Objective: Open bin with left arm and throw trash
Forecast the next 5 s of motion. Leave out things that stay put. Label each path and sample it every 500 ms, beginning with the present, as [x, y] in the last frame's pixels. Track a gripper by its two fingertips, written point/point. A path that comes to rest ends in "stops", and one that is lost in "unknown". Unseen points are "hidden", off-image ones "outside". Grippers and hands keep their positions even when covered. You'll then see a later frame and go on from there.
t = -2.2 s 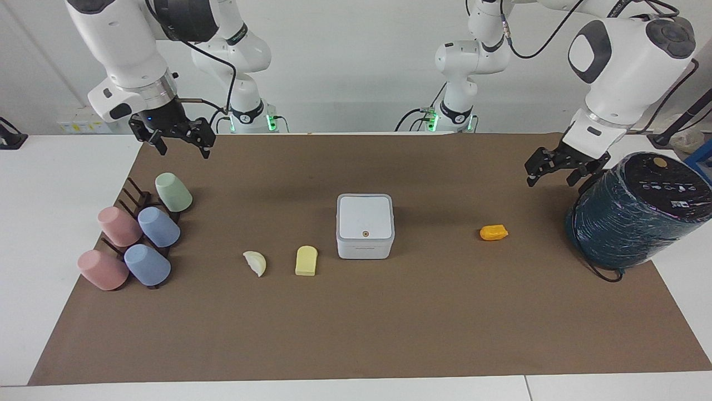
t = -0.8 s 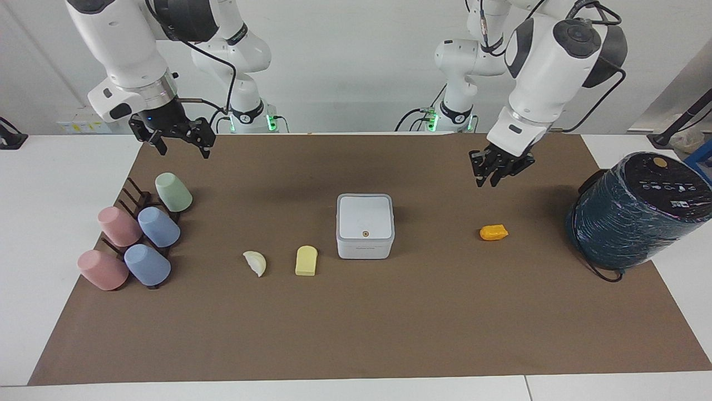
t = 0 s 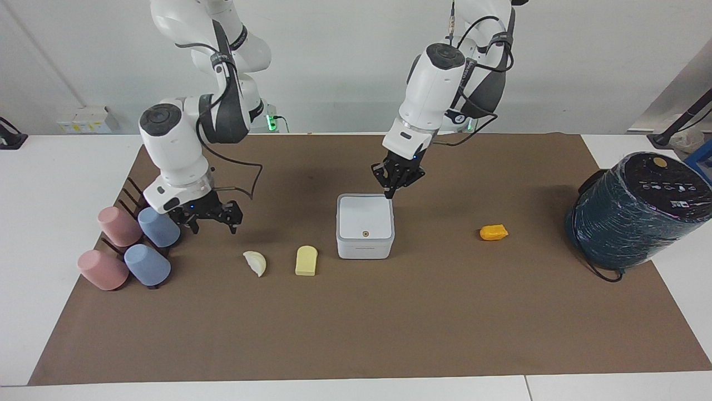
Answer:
cream crescent-shaped scrap: [255, 263] [255, 263] [250, 259] [243, 252] [238, 238] [239, 234] [238, 227] [236, 220] [242, 218] [250, 216] [268, 214]
robot's left gripper: [390, 196]/[391, 196] [375, 205]/[376, 205] [362, 210]/[363, 210] [354, 212]/[354, 212] [354, 212]/[354, 212] [357, 217]/[357, 217] [359, 222]/[360, 222] [359, 222]/[360, 222] [371, 225]/[372, 225] [412, 208]/[413, 208] [487, 203]/[500, 201]
robot's right gripper: [196, 228]/[231, 229] [226, 256]/[259, 253] [247, 268]/[263, 266] [245, 253]/[249, 252] [239, 240]/[243, 240] [242, 229]/[246, 228] [239, 224]/[244, 224] [239, 221]/[243, 221] [239, 220]/[243, 220] [255, 216]/[259, 216] [302, 215]/[306, 215]

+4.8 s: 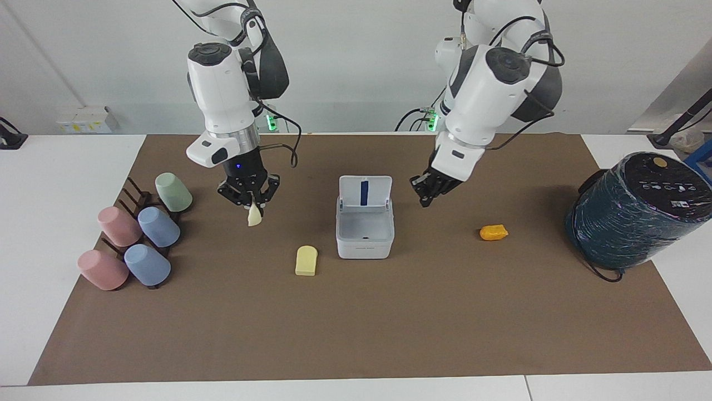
cream crescent-shaped scrap: [255, 215] [294, 213] [352, 215] [362, 229] [367, 233] stops
pale yellow slice: [306, 261] [306, 261] [306, 261] [306, 261] [306, 261] [306, 261] [306, 261] [306, 261] [302, 266] [288, 258] [275, 239]
orange scrap: [493, 233] [493, 233] [493, 233] [493, 233] [493, 233] [493, 233] [492, 233] [492, 233] [491, 232] [492, 232] [449, 216]
robot's left gripper: [463, 200]/[468, 199] [510, 213]/[542, 210] [504, 223]/[536, 220] [496, 224]/[526, 222] [490, 232]/[520, 230] [485, 239]/[514, 239] [476, 238]/[505, 238] [474, 236]/[502, 236] [476, 235]/[497, 235] [483, 235]/[505, 234] [440, 220]/[463, 219]
robot's right gripper: [274, 215]/[278, 214] [339, 225]/[343, 225] [357, 222]/[375, 219] [346, 210]/[381, 207] [307, 231]/[343, 230] [282, 254]/[316, 255] [287, 267]/[319, 268] [288, 269]/[317, 269] [299, 270]/[305, 270] [274, 251]/[277, 251] [270, 239]/[273, 239]

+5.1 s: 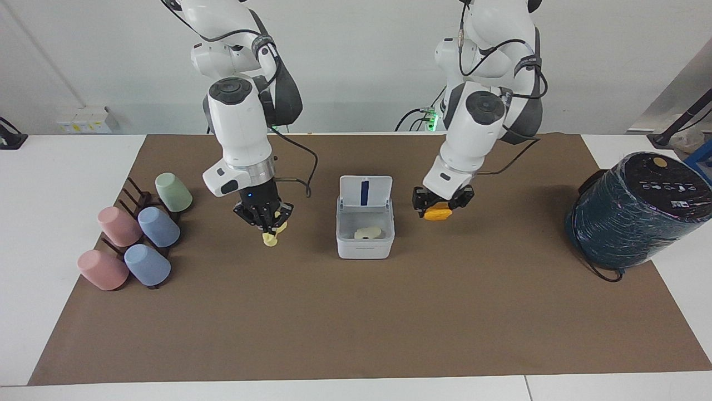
pale yellow slice: [273, 234] [270, 233] [271, 232] [275, 231] [281, 230] [286, 229] [287, 229] [287, 229] [289, 229] [293, 228] [296, 228]
orange scrap: [438, 212] [386, 202] [375, 198] [374, 199] [370, 205] [368, 212] [360, 219] [361, 219] [368, 216] stops
robot's left gripper: [423, 216]/[446, 215] [371, 205]/[395, 206] [353, 201]/[386, 203] [351, 202]/[384, 205] [346, 207]/[379, 210] [345, 216]/[377, 219] [335, 221]/[366, 224] [334, 222]/[366, 225] [346, 220]/[379, 222] stops
robot's right gripper: [269, 237]/[272, 237] [266, 235]/[269, 236] [267, 235]/[270, 235] [274, 233]/[276, 234] [277, 233]/[280, 233] [283, 232]/[286, 232] [284, 232]/[287, 232] [284, 232]/[287, 232] [284, 232]/[287, 232] [291, 231]/[294, 231] [292, 231]/[295, 231]

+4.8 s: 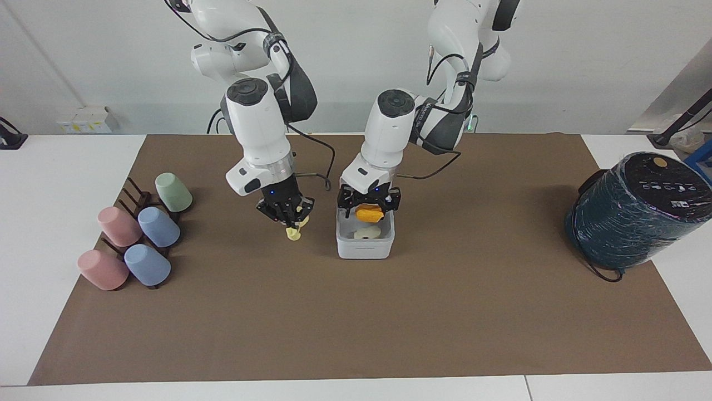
pale yellow slice: [296, 228] [296, 228] [296, 228] [296, 228] [296, 228] [313, 229] [363, 227] [371, 224] [375, 227] [374, 226] [369, 223]
orange scrap: [370, 213] [370, 212] [370, 210] [361, 234] [359, 239] [359, 239] hidden hidden [360, 239] stops
robot's left gripper: [348, 217]/[379, 218] [347, 216]/[380, 217] [347, 213]/[380, 215] [349, 214]/[383, 216] [378, 221]/[412, 220] [483, 213]/[519, 208] [522, 165]/[562, 162] [515, 173]/[555, 171] stops
robot's right gripper: [292, 231]/[295, 231] [292, 231]/[295, 231] [292, 231]/[295, 231] [292, 231]/[295, 231] [293, 231]/[296, 231] [333, 230]/[335, 230] [359, 227]/[363, 227] [346, 225]/[375, 225] [339, 224]/[372, 225] [321, 226]/[355, 227] [227, 215]/[264, 216]

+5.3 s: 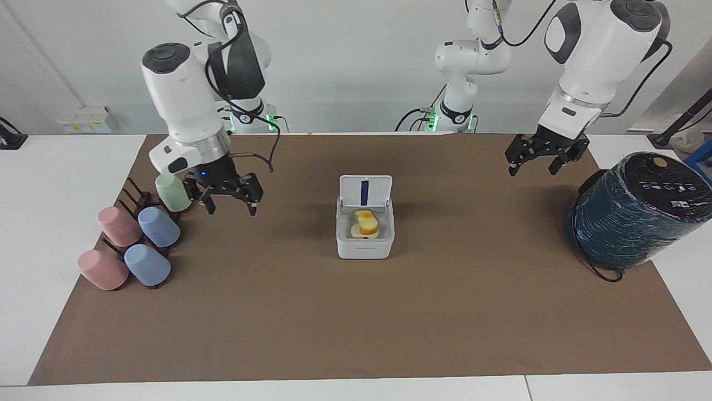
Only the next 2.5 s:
robot's right gripper: [186, 201]/[224, 203] [171, 172]/[210, 176] [170, 162]/[210, 164] stops

